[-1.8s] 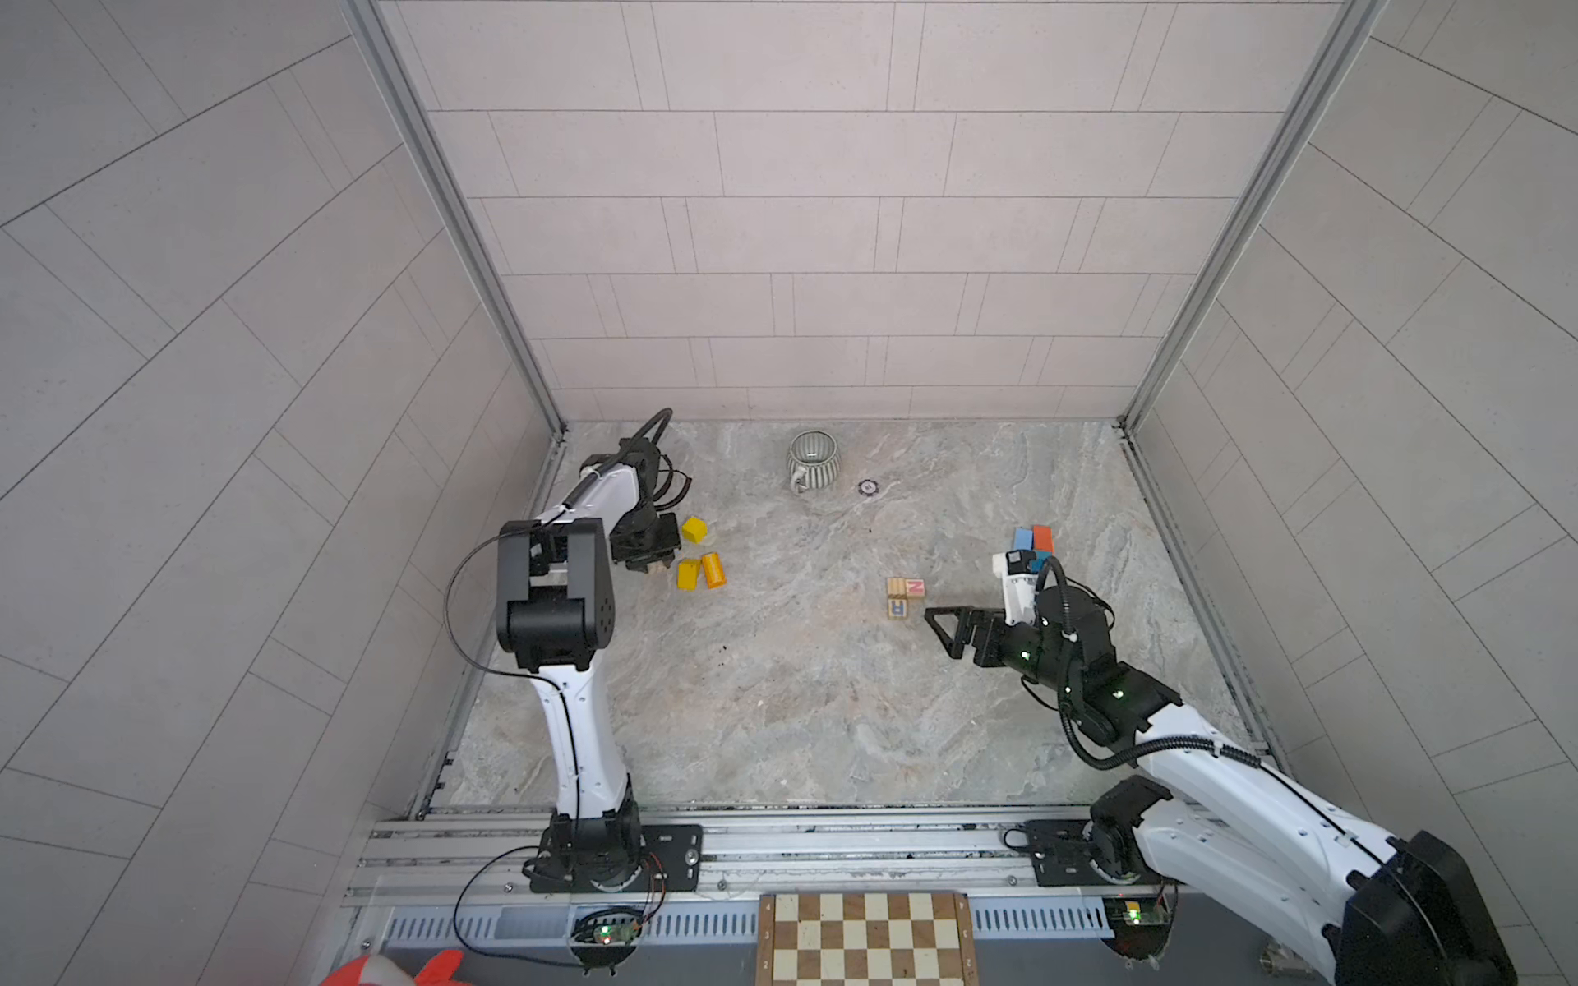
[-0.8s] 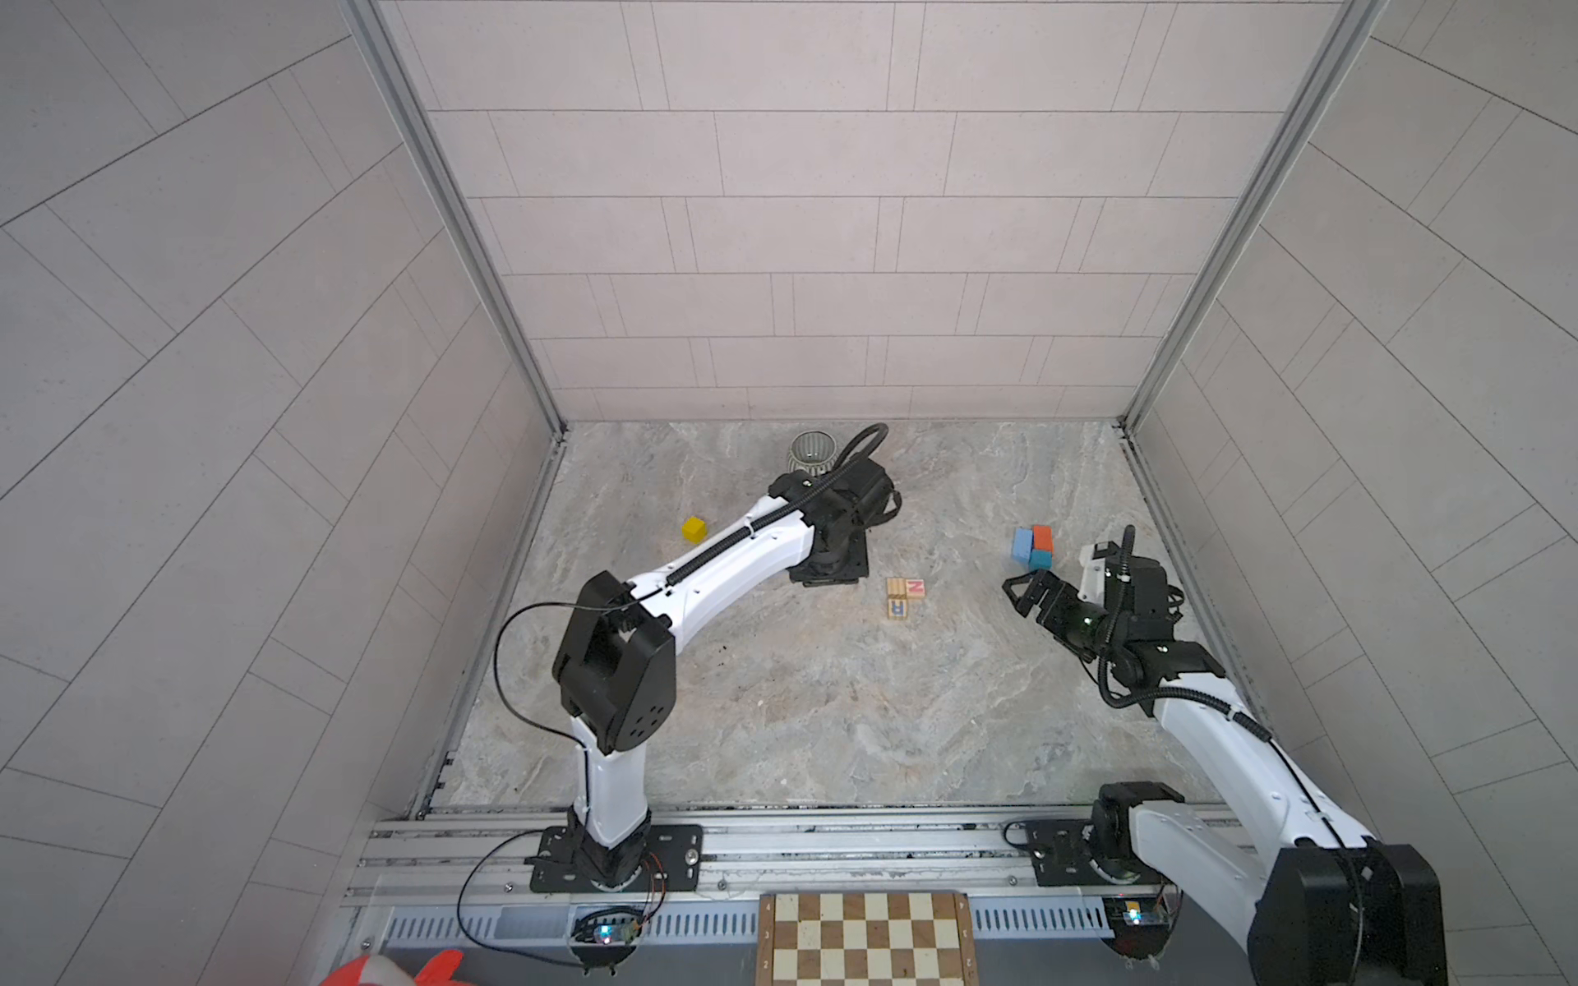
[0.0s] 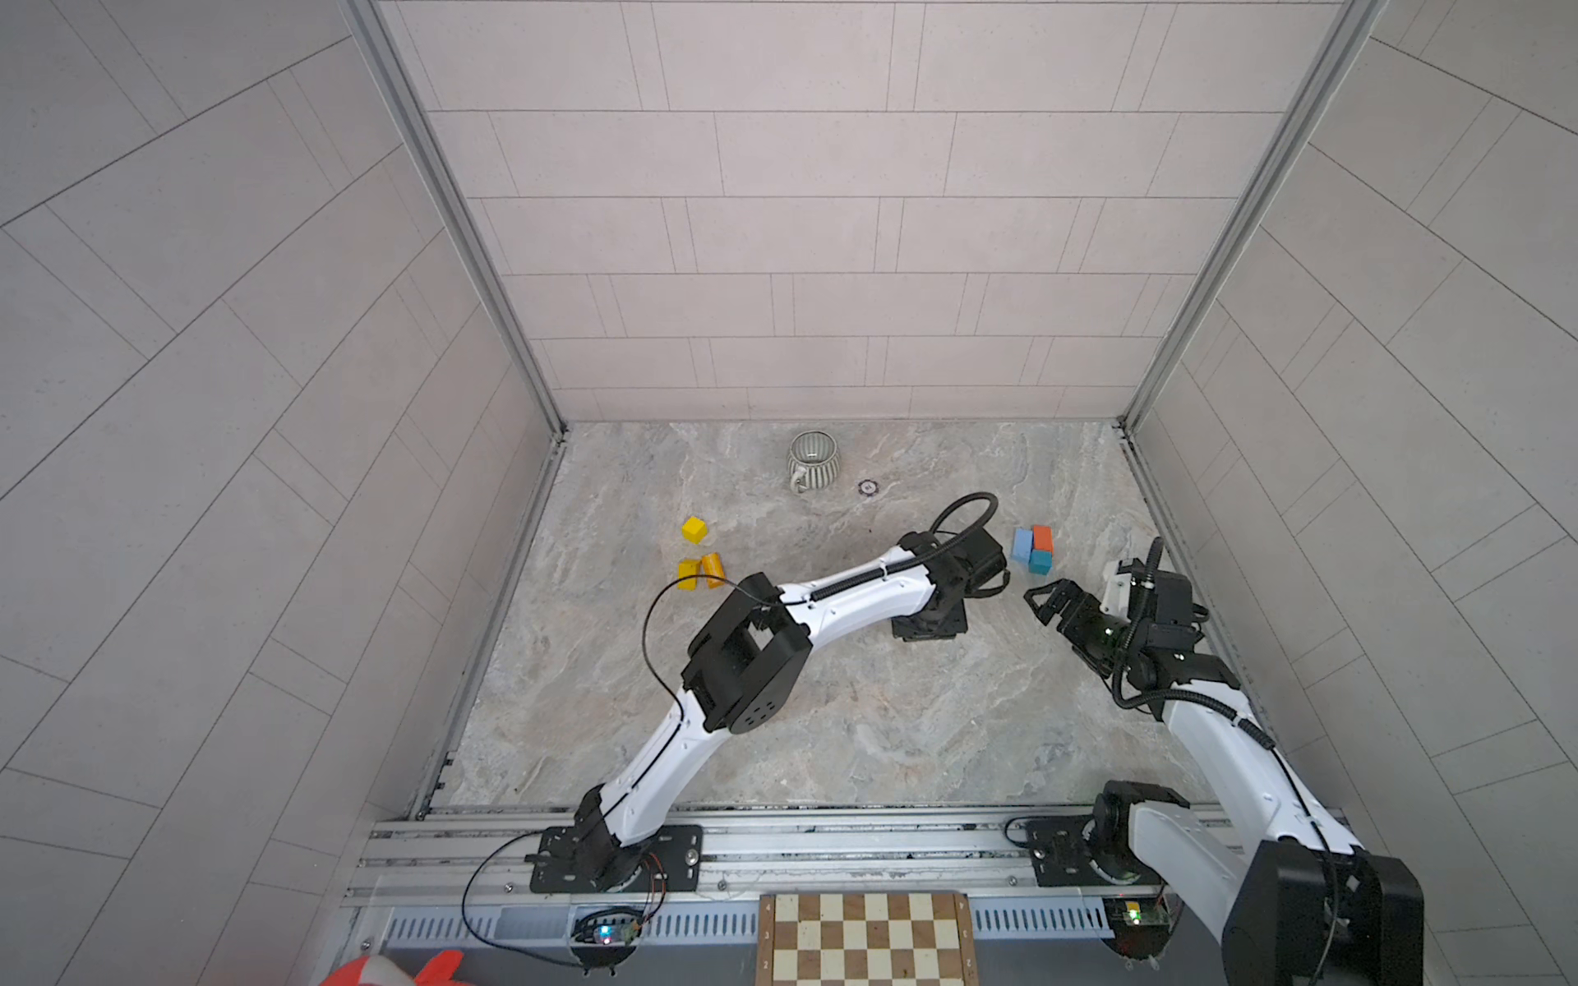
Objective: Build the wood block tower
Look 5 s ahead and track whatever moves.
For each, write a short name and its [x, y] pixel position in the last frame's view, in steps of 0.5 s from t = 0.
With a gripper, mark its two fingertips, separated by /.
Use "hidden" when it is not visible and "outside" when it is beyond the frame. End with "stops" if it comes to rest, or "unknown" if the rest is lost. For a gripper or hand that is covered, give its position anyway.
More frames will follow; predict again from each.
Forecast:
left gripper: [920, 629]/[939, 626] [922, 631]/[944, 628] [922, 631]/[951, 629] [915, 624]/[945, 622] [872, 623]/[900, 621] [826, 632]/[848, 630] [817, 633]/[832, 630] stops
right gripper: [1023, 594]/[1043, 624] [1023, 594]/[1043, 624] [1023, 592]/[1043, 621] [1028, 598]/[1046, 627] [1019, 622]/[1034, 643] [987, 644]/[998, 655] [959, 645]/[966, 654] [944, 635]/[950, 643] [934, 627]/[939, 634] stops

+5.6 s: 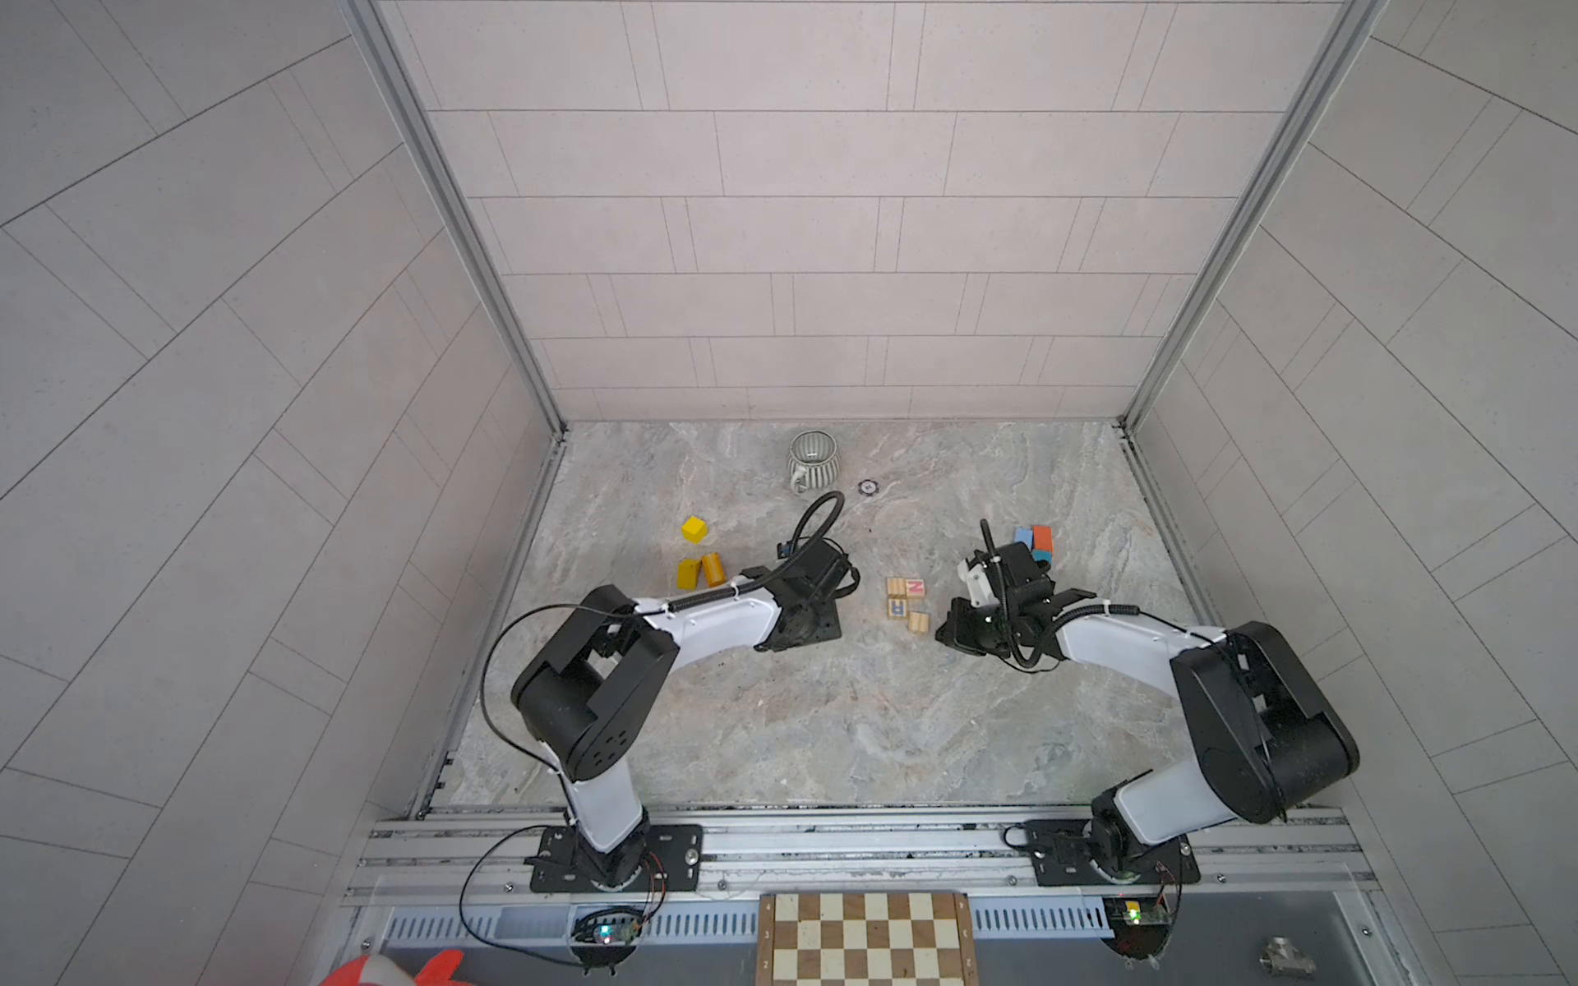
left gripper: [804, 636]/[819, 634] [804, 636]/[819, 634] [804, 634]/[819, 632] [802, 629]/[816, 627] [801, 629]/[816, 626] [798, 632]/[813, 630] [818, 634]/[833, 631] [842, 626]/[857, 624] [859, 619]/[874, 616] stops

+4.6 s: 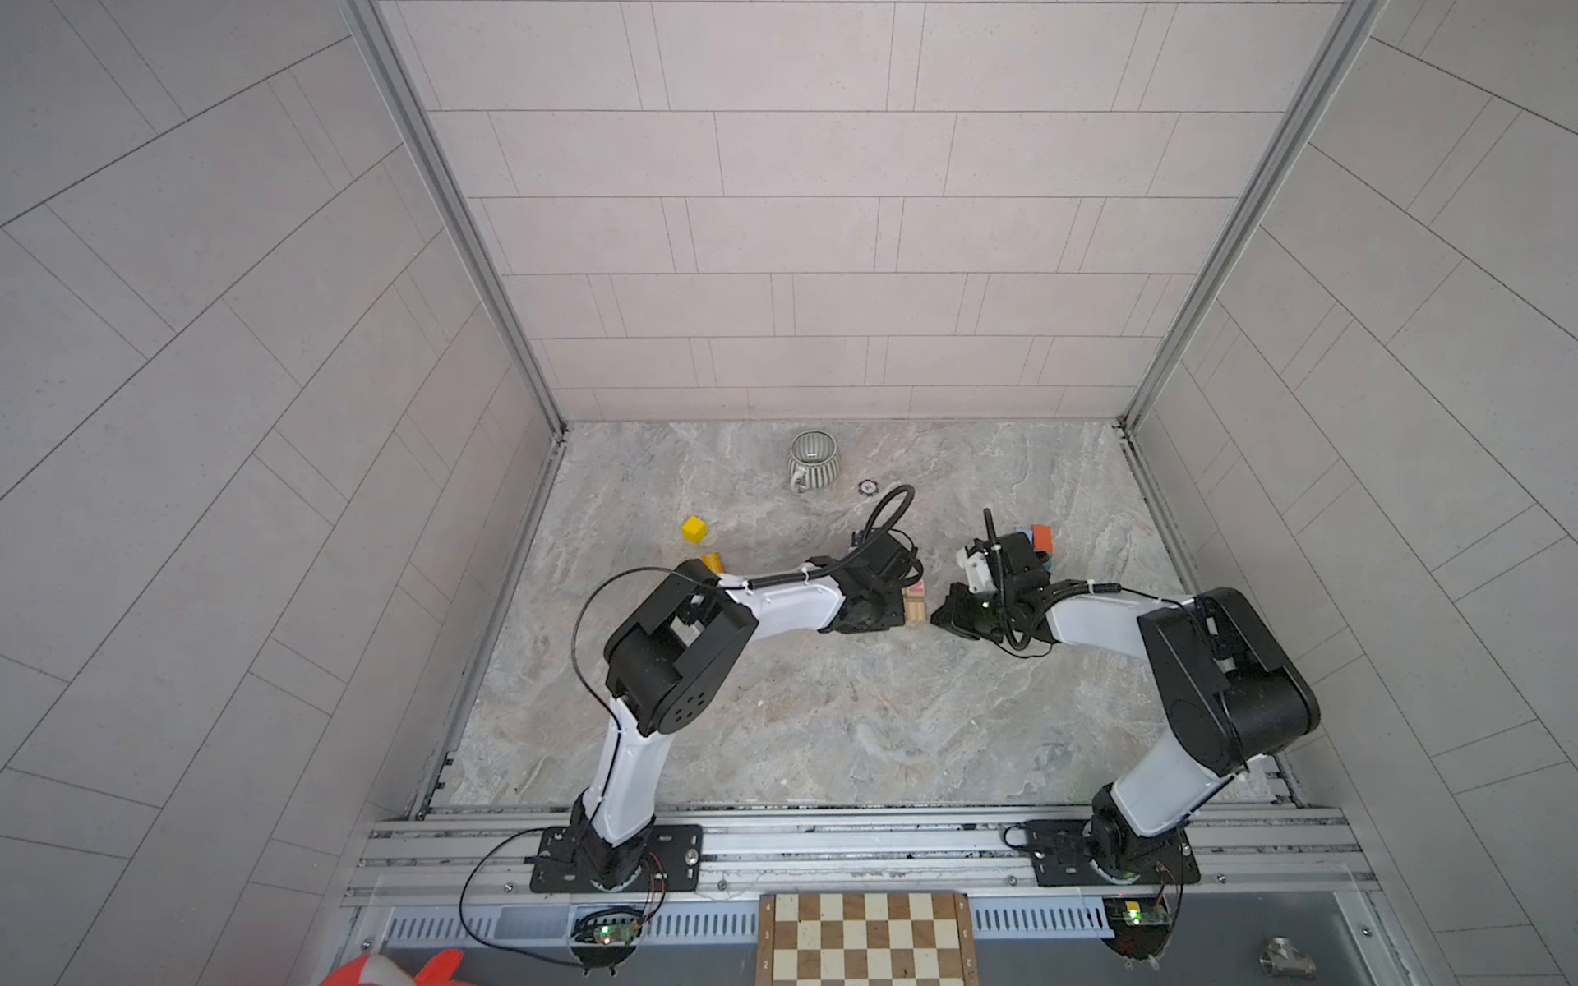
left gripper: [870, 621]/[885, 619] [870, 621]/[885, 619] [869, 622]/[884, 620] [868, 624]/[883, 621] [868, 624]/[883, 621] [868, 624]/[883, 621] [862, 623]/[877, 620] [834, 618]/[848, 614] [812, 612]/[826, 607] [814, 601]/[828, 597] [809, 595]/[824, 590]
right gripper: [930, 619]/[934, 626] [932, 619]/[937, 626] [929, 624]/[934, 632] [925, 631]/[930, 638] [915, 626]/[920, 634] [912, 621]/[917, 629] [916, 616]/[922, 625] [948, 579]/[956, 597] [979, 543]/[991, 565] [1001, 528]/[1031, 535] [1004, 538]/[1033, 545]

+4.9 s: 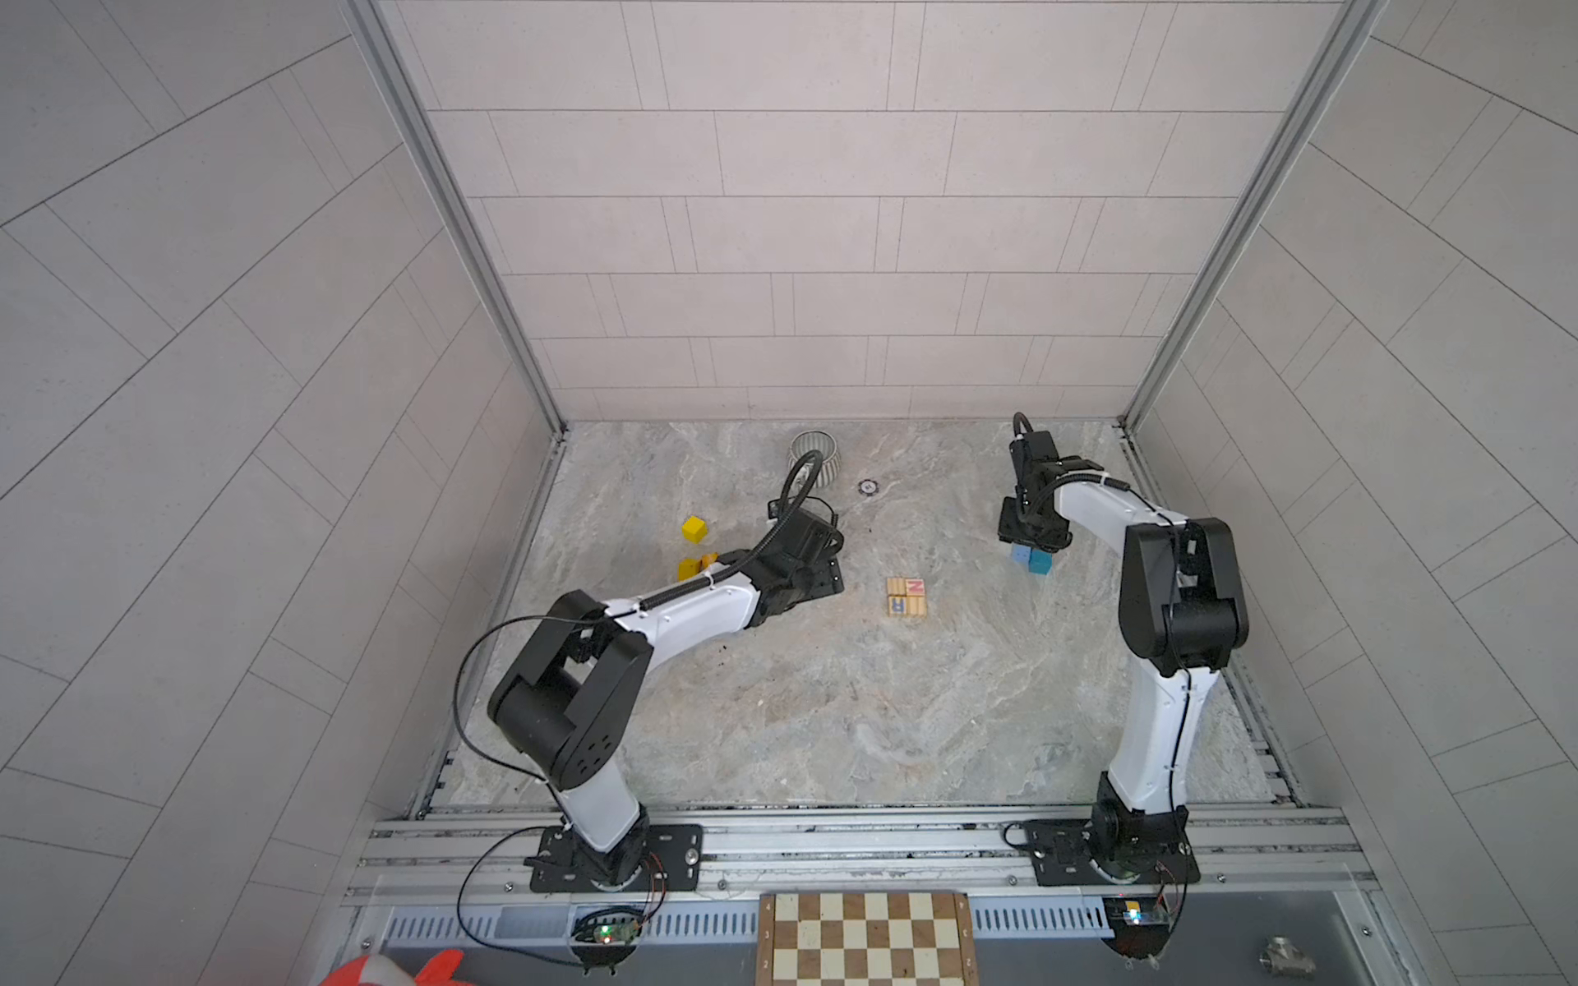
light blue rectangular block: [1023, 542] [1021, 543] [1014, 547] [992, 552] hidden hidden hidden [897, 590] stops
left gripper: [809, 594]/[824, 589] [810, 602]/[825, 597] [807, 603]/[821, 598] [800, 605]/[815, 600] [784, 622]/[798, 617] [767, 640]/[782, 635] [758, 643]/[772, 638] stops
right gripper: [1003, 537]/[1033, 545] [1004, 540]/[1029, 545] [998, 541]/[1023, 546] [979, 547]/[1003, 552] [935, 571]/[959, 576] [903, 588]/[925, 593] [892, 591]/[914, 595] stops

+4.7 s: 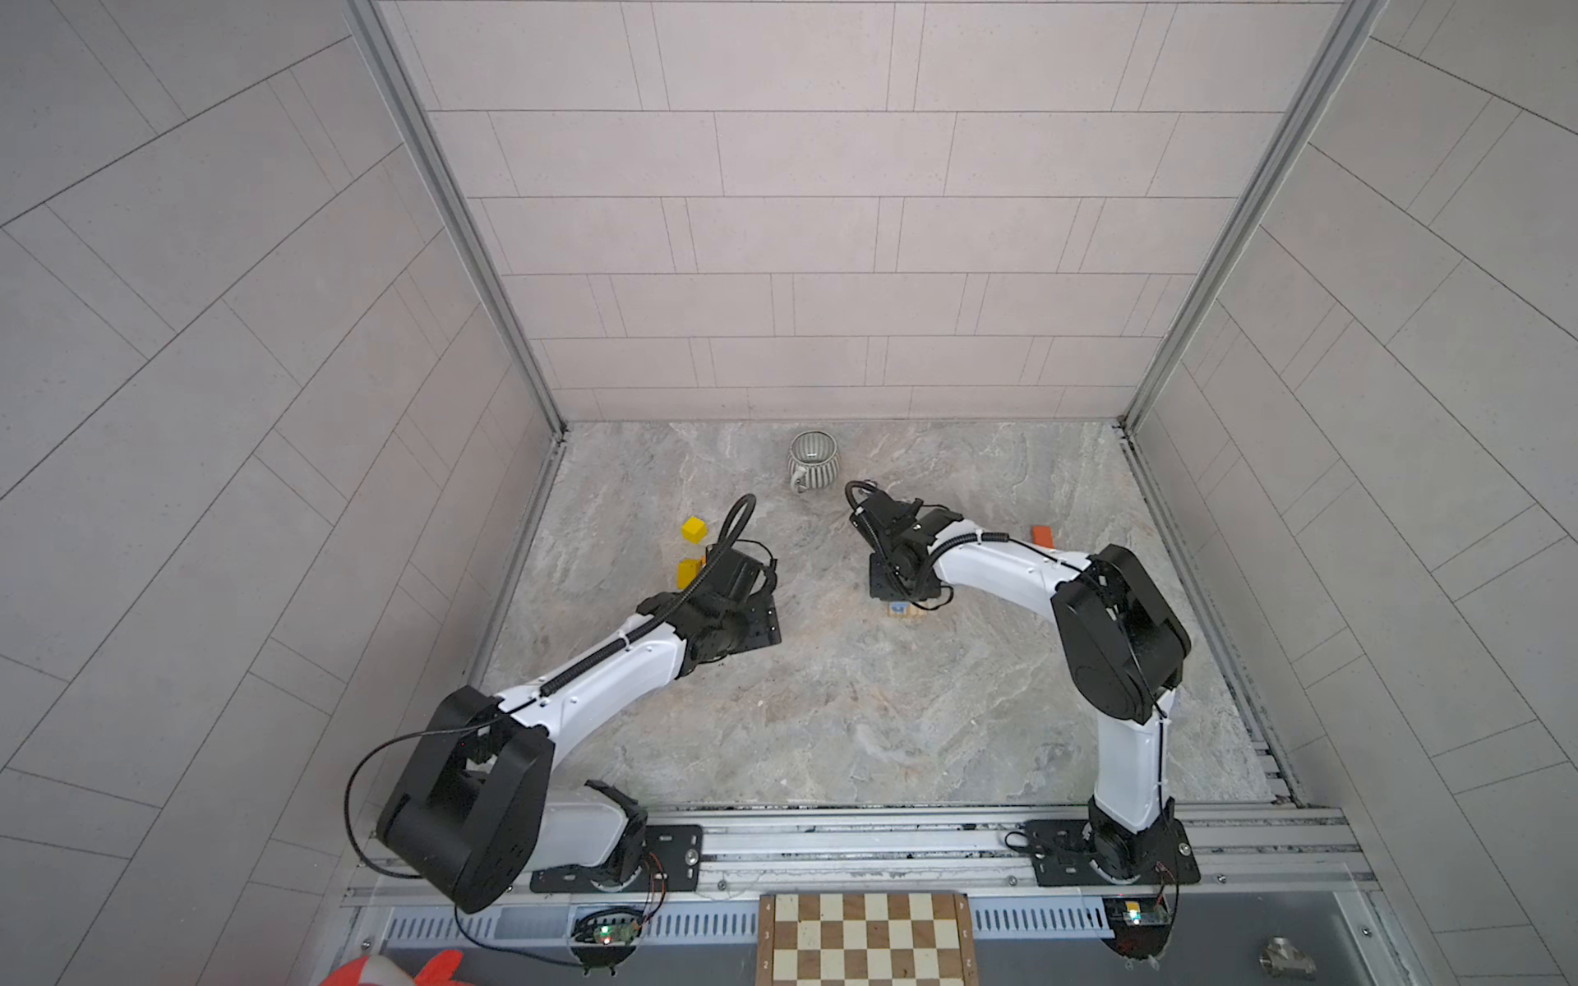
red-orange rectangular block: [1043, 540] [1043, 540] [1043, 540] hidden hidden hidden hidden [1038, 542] [1036, 544] [1027, 531] [986, 564]
left gripper: [750, 643]/[764, 638] [750, 641]/[764, 636] [750, 639]/[764, 634] [764, 607]/[779, 602] [787, 579]/[802, 574] [795, 574]/[810, 569] [798, 572]/[813, 567] [799, 572]/[814, 567] [796, 569]/[810, 564] [776, 574]/[791, 569] [742, 615]/[757, 610]
right gripper: [883, 592]/[907, 594] [881, 590]/[908, 592] [879, 587]/[909, 590] [915, 553]/[945, 558] [986, 542]/[1016, 547] [1017, 542]/[1048, 547] [1025, 540]/[1053, 547] [1028, 538]/[1051, 547] [1025, 541]/[1047, 549] [1014, 529]/[1036, 536] [976, 565]/[999, 572]

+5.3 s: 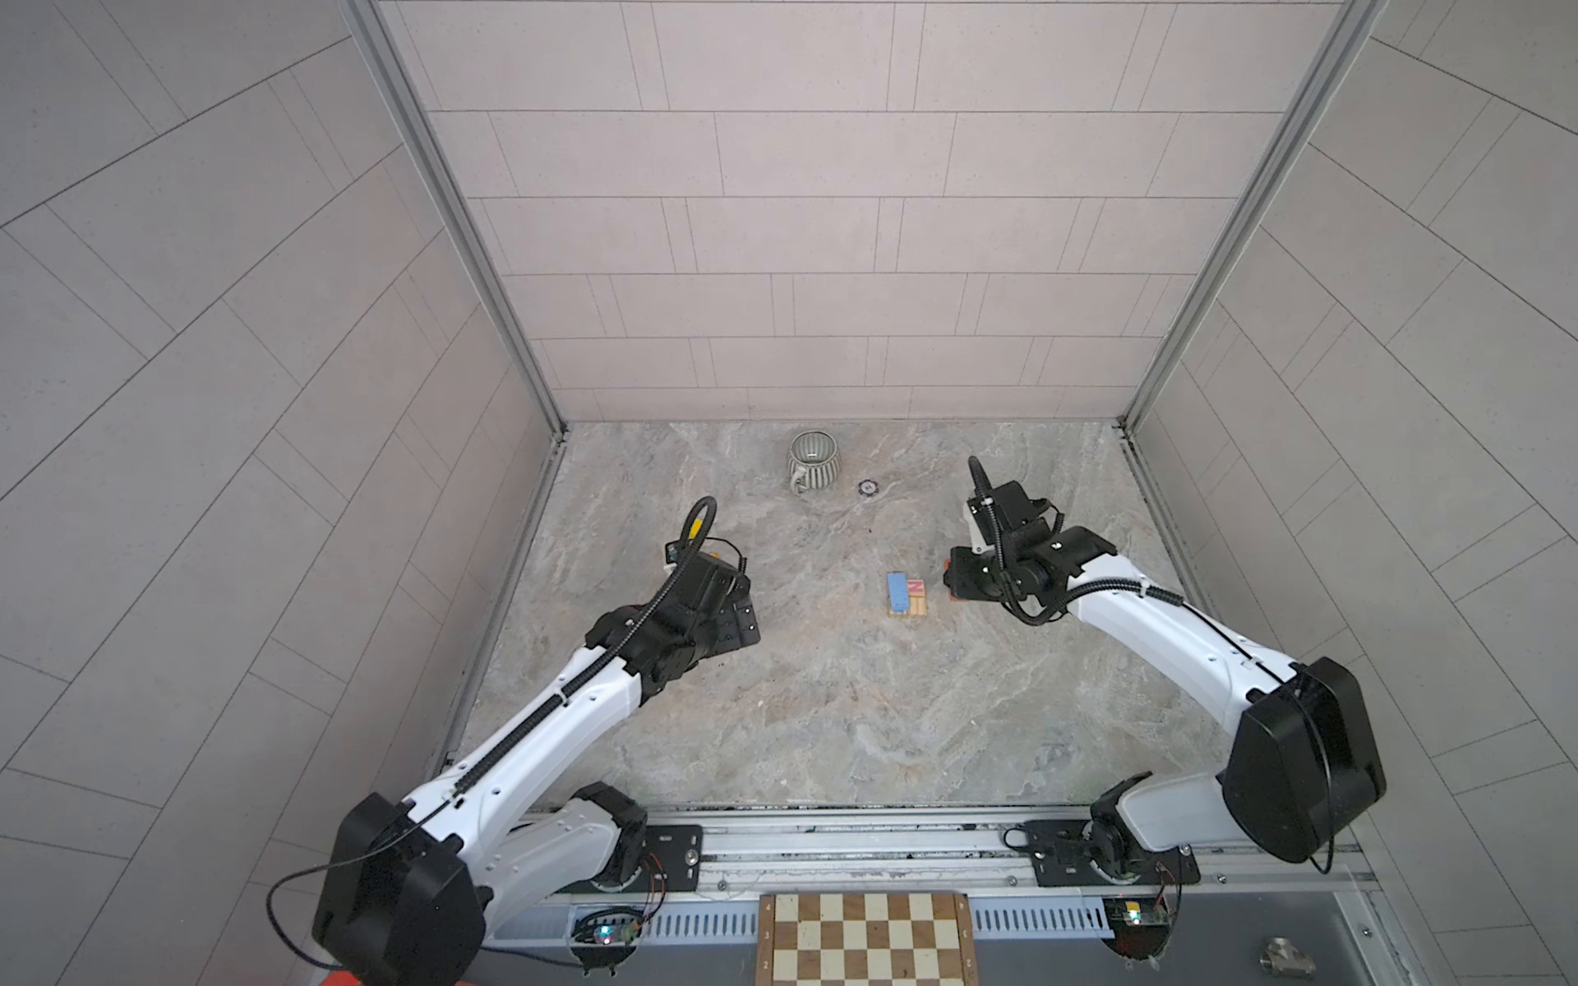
red-orange rectangular block: [957, 584] [933, 592] [922, 592] stops
left gripper: [727, 646]/[742, 641] [726, 648]/[740, 643] [725, 646]/[740, 641] [725, 646]/[740, 641] [724, 646]/[739, 641] [723, 646]/[738, 641] [722, 646]/[737, 641] [722, 647]/[737, 643] [729, 646]/[743, 641] [741, 629]/[755, 624] [770, 600]/[785, 596]
right gripper: [947, 587]/[969, 592] [923, 592]/[945, 597] [910, 592]/[932, 597] [907, 594]/[930, 599] [906, 594]/[930, 599] [905, 594]/[930, 599] [905, 594]/[930, 599] [905, 594]/[931, 599] [907, 590]/[936, 595] [974, 563]/[1001, 571] [1018, 568]/[1047, 578]

